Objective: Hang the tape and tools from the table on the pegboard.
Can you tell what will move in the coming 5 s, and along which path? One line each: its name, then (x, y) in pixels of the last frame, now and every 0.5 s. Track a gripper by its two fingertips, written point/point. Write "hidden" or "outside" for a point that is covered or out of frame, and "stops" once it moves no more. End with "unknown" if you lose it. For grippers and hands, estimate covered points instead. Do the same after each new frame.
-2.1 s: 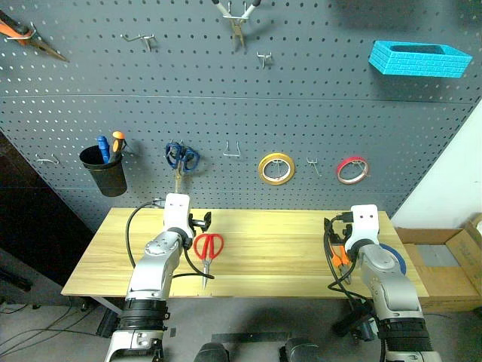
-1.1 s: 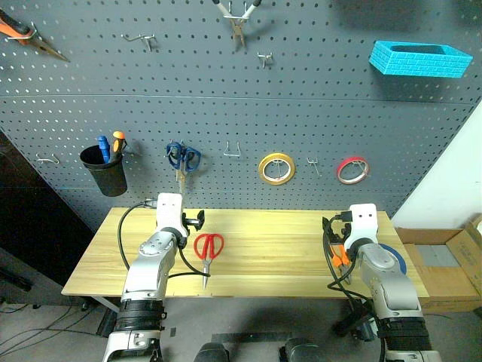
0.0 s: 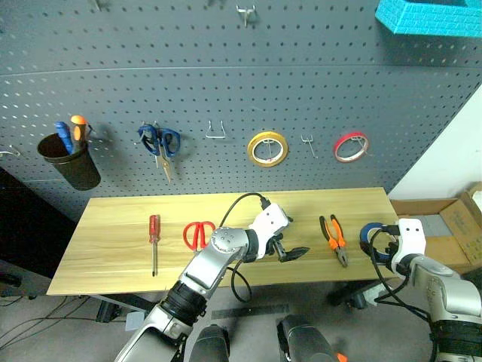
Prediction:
blue tape roll: (379, 241) (383, 229) (389, 229) (385, 219) (367, 189) (349, 158) (339, 151) (335, 148) stops
orange and black pliers: (334, 240) (337, 228) (342, 225) (343, 227) (345, 230) stops
red-handled scissors: (198, 244) (193, 233) (194, 228) (195, 228) (198, 228) stops
red-handled screwdriver: (154, 241) (145, 231) (145, 226) (147, 225) (151, 223) (154, 221) stops
left gripper: (292, 219)/(310, 249) (300, 219)/(316, 249) (294, 219)/(311, 249) (287, 214)/(306, 240) (271, 203)/(295, 221) (255, 191)/(284, 203) (255, 197)/(284, 208) (256, 211)/(284, 226) (261, 221)/(286, 244) (268, 219)/(290, 247) (264, 222)/(287, 249)
right gripper: (360, 244)/(389, 229) (362, 238)/(393, 224) (367, 238)/(391, 228) (371, 230)/(381, 224) (347, 205)/(356, 198) (323, 180)/(332, 171) (313, 191)/(328, 177) (309, 217)/(334, 197) (322, 228)/(351, 216) (333, 219)/(362, 215) (333, 226)/(355, 222)

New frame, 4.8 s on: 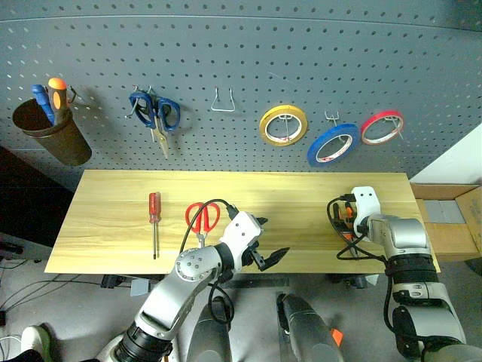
blue tape roll: (333, 146) (333, 146) (337, 146) (343, 146) (346, 146) (350, 147) (348, 146) (348, 146) (348, 146) stops
orange and black pliers: (348, 230) (343, 229) (285, 209) (272, 97) (269, 59) (257, 41) (252, 40) (249, 35) (248, 37) (248, 47) (246, 66)
red-handled scissors: (202, 227) (202, 227) (204, 225) (206, 223) (209, 222) stops
red-handled screwdriver: (154, 221) (154, 221) (157, 219) (158, 216) (161, 215) (163, 213) (163, 213) (163, 213) hidden hidden hidden
left gripper: (268, 219)/(290, 247) (258, 225)/(282, 252) (208, 204)/(246, 219) (194, 164)/(236, 176) (189, 142)/(231, 152) (201, 133)/(240, 143) (212, 133)/(249, 145) (206, 126)/(245, 138) (187, 104)/(232, 115) (183, 104)/(226, 118) (180, 106)/(223, 119)
right gripper: (334, 220)/(361, 216) (332, 235)/(344, 231) (270, 206)/(295, 196) (255, 102)/(289, 87) (247, 51)/(290, 39) (232, 24)/(277, 14) (228, 28)/(271, 19) (224, 18)/(270, 11) (224, 20)/(269, 13) (225, 30)/(268, 24) (226, 56)/(264, 49)

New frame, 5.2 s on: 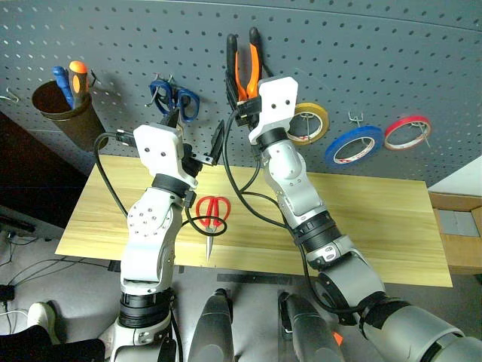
blue tape roll: (354, 146) (355, 146) (354, 146) (350, 146) (347, 146) (348, 146) (348, 146) (346, 146) (345, 146) (344, 152) (342, 161)
orange and black pliers: (244, 75) (244, 78) (243, 78) (241, 79) (239, 79) (240, 79) (240, 79) (239, 81) (239, 82) (242, 91) (248, 105)
red-handled scissors: (212, 220) (212, 220) (212, 220) (211, 221) (209, 222) (209, 222) (209, 222) (209, 222) (209, 222) (198, 206) (179, 180)
left gripper: (178, 108)/(224, 119) (178, 108)/(223, 119) (185, 115)/(227, 130) (189, 180)/(226, 185) (174, 224)/(212, 226) (181, 233)/(219, 236) (183, 241)/(220, 244) (183, 237)/(218, 241) (192, 236)/(211, 238) (190, 223)/(198, 225) (177, 202)/(186, 205)
right gripper: (226, 71)/(262, 63) (218, 72)/(264, 62) (221, 109)/(263, 86) (248, 192)/(275, 160) (256, 249)/(270, 209) (255, 262)/(265, 218) (263, 269)/(270, 227) (263, 264)/(270, 224) (262, 260)/(270, 220) (265, 242)/(279, 203) (269, 212)/(294, 177)

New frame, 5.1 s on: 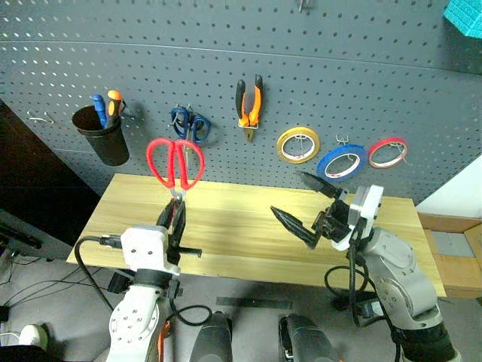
blue tape roll: (341, 163) (343, 169) (342, 173) (342, 173) (342, 173) (340, 169) (340, 158) (353, 143) (355, 144) (354, 149) (352, 155)
orange and black pliers: (249, 108) (256, 117) (258, 122) (258, 122) (258, 122) (254, 118) (246, 103) (244, 75) (246, 75) (249, 81) (253, 91)
red-handled scissors: (175, 174) (178, 155) (183, 149) (191, 151) (195, 153) (193, 150) (183, 134) (171, 113) (172, 113) (177, 117) (184, 124)
red-handled screwdriver: hidden hidden (182, 232) (182, 232) (182, 232) (178, 229) (172, 221) (165, 210) (166, 204) (170, 201) (146, 172)
left gripper: (174, 198)/(183, 201) (175, 179)/(184, 180) (179, 172)/(187, 173) (188, 173)/(194, 173) (188, 171)/(197, 172) (178, 193)/(198, 194) (153, 235)/(190, 235) (141, 207)/(177, 207) (150, 200)/(177, 201) (161, 199)/(179, 200) (143, 174)/(154, 175)
right gripper: (270, 207)/(297, 171) (264, 186)/(292, 152) (262, 179)/(290, 146) (261, 178)/(289, 147) (261, 179)/(288, 147) (255, 200)/(279, 167) (238, 241)/(253, 204) (229, 234)/(243, 198) (228, 224)/(244, 190) (229, 214)/(247, 181) (223, 194)/(245, 164)

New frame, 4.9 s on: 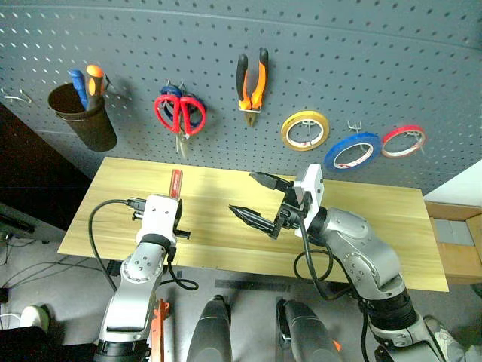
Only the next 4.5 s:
blue tape roll: (353, 152) (350, 165) (351, 165) (349, 157) (345, 156) (346, 156) (348, 157) (351, 158) (356, 160) (361, 162)
orange and black pliers: (252, 87) (260, 106) (261, 104) (253, 96) (246, 96) (247, 96) (251, 96) (254, 97) (262, 97) (269, 97)
red-handled scissors: (181, 121) (193, 132) (191, 130) (183, 127) (180, 128) (182, 128) (182, 127) (183, 126) (192, 125) (201, 124)
red-handled screwdriver: (172, 198) (66, 84) (61, 35) (68, 49) (66, 84) (67, 94) (86, 109) (97, 107) (110, 105) (122, 103)
left gripper: (171, 198)/(180, 200) (58, 86)/(76, 85) (53, 33)/(70, 32) (60, 48)/(77, 47) (57, 86)/(75, 84) (50, 92)/(77, 90) (35, 85)/(94, 89) (42, 91)/(101, 93) (51, 104)/(109, 104) (60, 118)/(117, 114)
right gripper: (229, 206)/(249, 174) (206, 154)/(235, 129) (204, 140)/(236, 118) (219, 140)/(247, 119) (220, 146)/(248, 123) (217, 144)/(245, 119) (218, 144)/(246, 119) (221, 147)/(249, 120) (224, 152)/(253, 125) (228, 157)/(257, 130)

